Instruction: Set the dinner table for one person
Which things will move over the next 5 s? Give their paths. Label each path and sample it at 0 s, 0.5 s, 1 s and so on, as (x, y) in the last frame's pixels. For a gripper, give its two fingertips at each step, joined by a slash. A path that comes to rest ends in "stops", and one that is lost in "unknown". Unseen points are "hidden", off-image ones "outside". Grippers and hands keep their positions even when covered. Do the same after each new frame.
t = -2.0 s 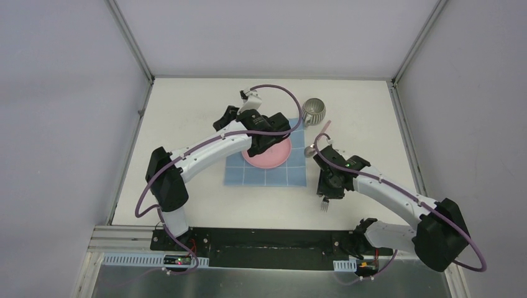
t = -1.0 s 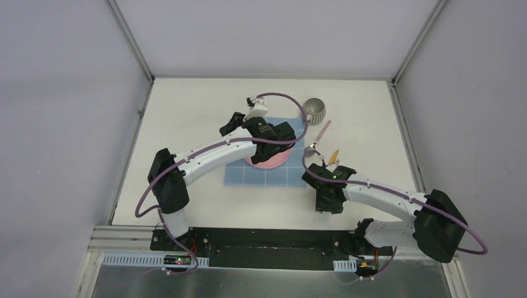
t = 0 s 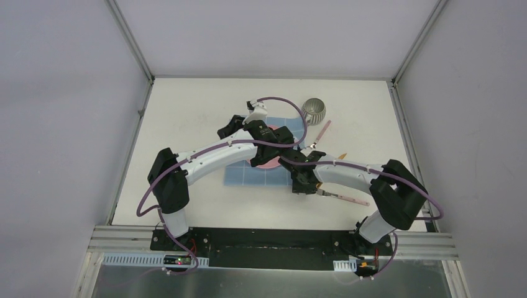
robot's right gripper: (299, 192)/(306, 192) (305, 180)/(312, 181) (326, 179)/(332, 179) (332, 182)/(332, 182) (334, 188)/(334, 188) (326, 197)/(326, 197) (315, 197)/(315, 197) (328, 193)/(328, 193) (319, 209)/(319, 209) (311, 211)/(311, 211) (308, 203)/(308, 203)

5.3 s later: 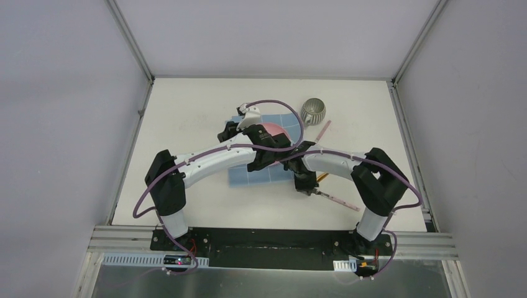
robot's left gripper: (219, 136)/(228, 134) (219, 137)/(228, 136) (219, 136)/(228, 135) (220, 136)/(229, 135) (220, 136)/(229, 135) (220, 136)/(229, 135) (221, 137)/(230, 136) (222, 135)/(230, 135) (212, 113)/(222, 111) (200, 113)/(210, 110) (198, 123)/(208, 122)
robot's right gripper: (310, 193)/(310, 193) (312, 172)/(312, 172) (308, 164)/(308, 164) (301, 158)/(301, 158) (298, 165)/(298, 165) (299, 172)/(299, 172) (297, 177)/(297, 177) (297, 179)/(297, 179) (299, 182)/(299, 182) (305, 167)/(309, 167) (318, 189)/(334, 190)

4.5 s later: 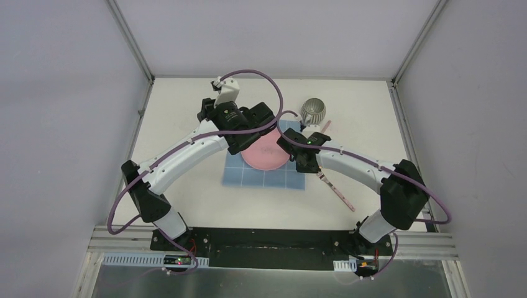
blue checked placemat: (265, 153) (265, 153) (265, 153) (265, 153) (265, 153) (265, 153) (264, 153) (264, 153) (253, 147) (248, 144) (248, 144)
pink plate: (266, 149) (266, 149) (266, 149) (266, 149) (266, 149) (266, 149) (266, 149) (266, 149) (254, 143) (249, 140) (249, 140)
pink-handled fork: (333, 189) (333, 189) (333, 189) (334, 188) (330, 187) (321, 186) (318, 186) (318, 186) (286, 180) (278, 182) (291, 188)
robot's left gripper: (200, 114)/(211, 112) (198, 124)/(208, 123) (202, 128)/(211, 128) (202, 128)/(211, 128) (203, 128)/(211, 128) (203, 129)/(212, 128) (209, 131)/(217, 131) (211, 131)/(219, 132) stops
robot's right gripper: (307, 169)/(312, 169) (319, 189)/(334, 191) (326, 189)/(342, 192) (329, 186)/(344, 189) (324, 184)/(336, 186) (305, 178)/(317, 180) (310, 180)/(316, 181) (310, 181)/(315, 181) (284, 176)/(289, 177) (279, 179)/(280, 179) (294, 185)/(294, 185)

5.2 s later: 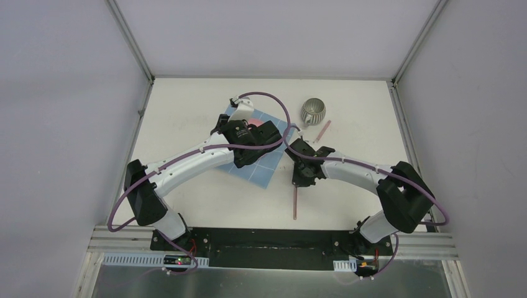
pink-handled fork: (296, 190) (296, 191) (294, 187) (284, 175) (266, 164) (260, 159) (245, 150) (225, 142) (217, 138) (213, 141) (212, 144)
robot's left gripper: (213, 132)/(221, 132) (213, 132)/(221, 132) (213, 132)/(221, 132) (212, 125)/(216, 125) (209, 123)/(214, 123) (210, 123)/(214, 123) (208, 118)/(213, 117) (192, 113)/(197, 112) stops
robot's right gripper: (297, 185)/(297, 185) (296, 186)/(298, 187) (298, 187)/(298, 187) (283, 164)/(283, 164) (265, 159)/(265, 159) (263, 157)/(263, 157) (244, 144)/(244, 144) (223, 136)/(223, 136) (213, 133)/(213, 133) (211, 136)/(216, 139) (223, 131)/(229, 134)

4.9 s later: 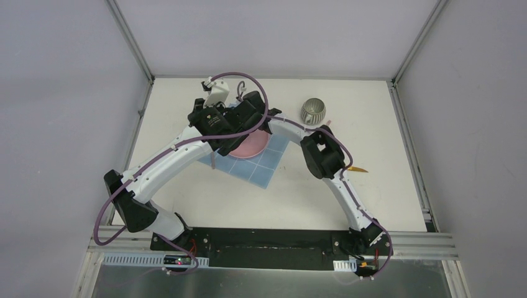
pink-handled spoon: (318, 139) (318, 139) (318, 139) (318, 139) (319, 140) (320, 141) (322, 142) (325, 145) (325, 147) (326, 149) (323, 160)
robot's left gripper: (191, 115)/(196, 114) (194, 116)/(199, 116) (202, 119)/(206, 118) (204, 118)/(209, 118) (208, 119)/(213, 119) (209, 119)/(213, 119) (211, 120)/(215, 120) stops
robot's right gripper: (218, 135)/(223, 138) (244, 129)/(251, 131) (309, 144)/(318, 144) (331, 136)/(331, 136) (328, 122)/(328, 122) (325, 119)/(325, 119) (327, 130)/(327, 130) (327, 147)/(327, 147) (331, 143)/(331, 143) (339, 146)/(339, 146) (335, 158)/(335, 158)

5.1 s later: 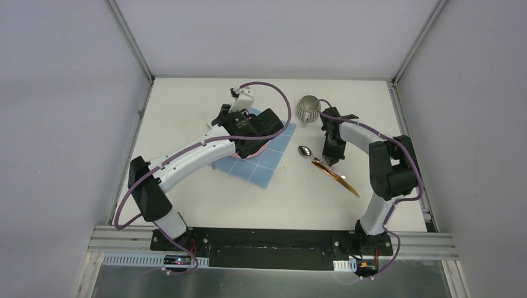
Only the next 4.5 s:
gold knife: (336, 179) (320, 190) (319, 191) (314, 192) (290, 194) (284, 191) stops
pink-handled spoon: (322, 163) (314, 169) (314, 169) (312, 169) (309, 170) (304, 167) (286, 156) (273, 145) stops
robot's right gripper: (331, 164)/(331, 164) (318, 168)/(318, 168) (313, 164)/(320, 165) (309, 170)/(316, 171) (309, 170)/(311, 170) (304, 168)/(306, 168) (286, 154)/(288, 154) (273, 143)/(275, 144) (271, 143)/(273, 143) (277, 143)/(284, 144)

